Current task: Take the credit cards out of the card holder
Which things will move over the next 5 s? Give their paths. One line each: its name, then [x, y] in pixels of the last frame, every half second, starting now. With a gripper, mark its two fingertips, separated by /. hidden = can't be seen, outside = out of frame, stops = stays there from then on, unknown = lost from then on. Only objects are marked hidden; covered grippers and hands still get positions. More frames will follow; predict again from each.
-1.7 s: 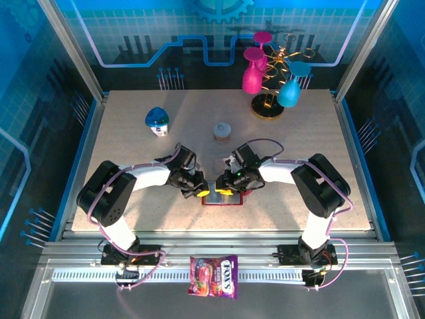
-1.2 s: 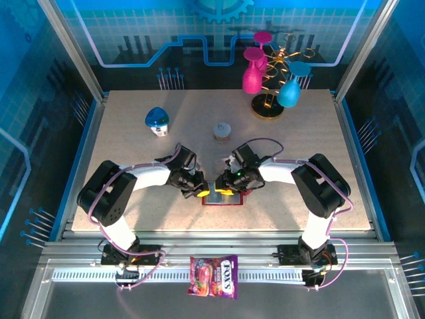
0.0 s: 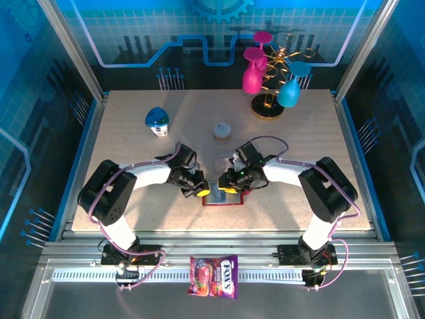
blue credit card: [216, 193] [217, 193] [217, 193] [218, 193] [218, 193] [218, 193] [218, 193] [218, 192] [224, 192] [227, 193] [229, 193]
robot's right gripper: [219, 188]/[225, 190] [222, 188]/[227, 191] [222, 188]/[227, 190] [222, 188]/[226, 191] [222, 189]/[226, 191] [221, 189]/[225, 191] [222, 190]/[225, 192] [223, 192]/[225, 192] [229, 190]/[230, 190] [234, 192]/[234, 193] [235, 190]/[235, 191]

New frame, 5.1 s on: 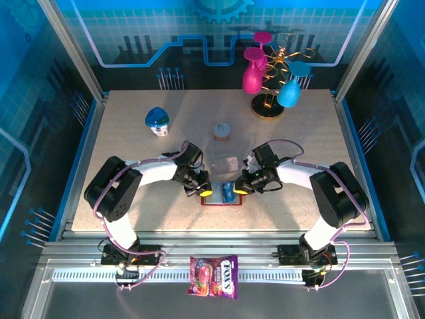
blue credit card: [229, 193] [229, 192] [229, 192] [228, 182] [232, 169] [230, 157] [225, 149] [224, 151] [224, 154] stops
robot's left gripper: [210, 193]/[210, 193] [210, 193]/[210, 193] [209, 193]/[210, 193] [206, 181]/[207, 181] [202, 175]/[203, 175] [199, 174]/[200, 173] [197, 174]/[198, 173] stops
robot's right gripper: [235, 190]/[235, 191] [231, 190]/[232, 191] [232, 191]/[232, 191] [231, 182]/[232, 182] [236, 167]/[237, 167] [234, 156]/[234, 155] [227, 147]/[228, 146] [226, 149]/[226, 148] [226, 153]/[226, 153] [224, 154]/[224, 154] [222, 155]/[222, 155]

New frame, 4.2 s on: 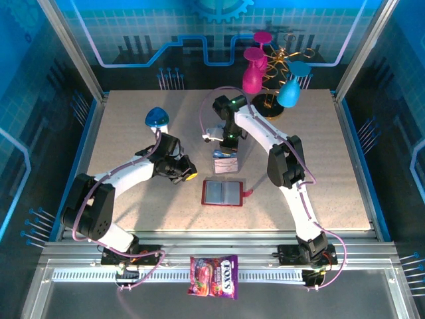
robot's left gripper: [195, 174]/[196, 174] [195, 174]/[196, 174] [195, 174]/[196, 174] [195, 175]/[196, 174] [197, 176]/[198, 175] [200, 179]/[201, 178] [200, 179]/[201, 179] [200, 179]/[201, 179] [200, 179]/[201, 179] [200, 179]/[201, 178] [204, 184]/[205, 183]
robot's right gripper: [225, 154]/[225, 153] [223, 154]/[224, 154] [223, 158]/[224, 155] [225, 156]/[227, 152] [227, 150]/[230, 146] [226, 147]/[227, 146] [223, 151]/[224, 150] [222, 153]/[225, 148] [221, 153]/[225, 148] [221, 147]/[225, 143] [221, 161]/[223, 161]

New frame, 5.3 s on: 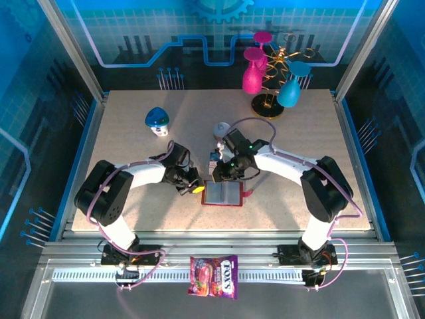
robot's left gripper: [203, 189]/[203, 188] [203, 192]/[203, 191] [204, 191]/[205, 191] [203, 193]/[204, 193] [203, 193]/[203, 193] [203, 193]/[203, 193] [203, 190]/[205, 188] [208, 190]/[210, 188] [209, 191]/[212, 189] stops
robot's right gripper: [215, 180]/[217, 180] [212, 194]/[217, 194] [213, 195]/[217, 195] [213, 197]/[219, 197] [214, 197]/[221, 197] [217, 196]/[224, 197] stops

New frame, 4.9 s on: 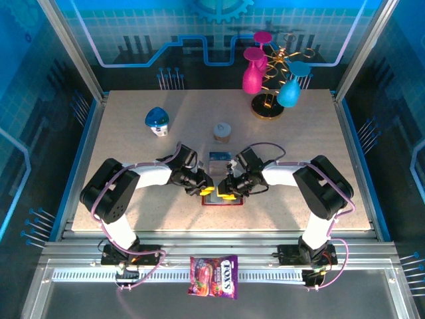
robot's left gripper: [211, 191]/[214, 189] [213, 190]/[216, 187] [221, 186]/[228, 181] [229, 190]/[237, 185] [228, 191]/[237, 186] [223, 189]/[231, 184] [210, 188]/[215, 185] [209, 189]/[210, 189] stops
robot's right gripper: [218, 195]/[223, 197] [222, 189]/[227, 191] [235, 182]/[240, 185] [241, 181]/[246, 184] [242, 184]/[247, 186] [240, 185]/[245, 187] [227, 188]/[231, 190] [221, 191]/[225, 193] [219, 190]/[222, 191] stops

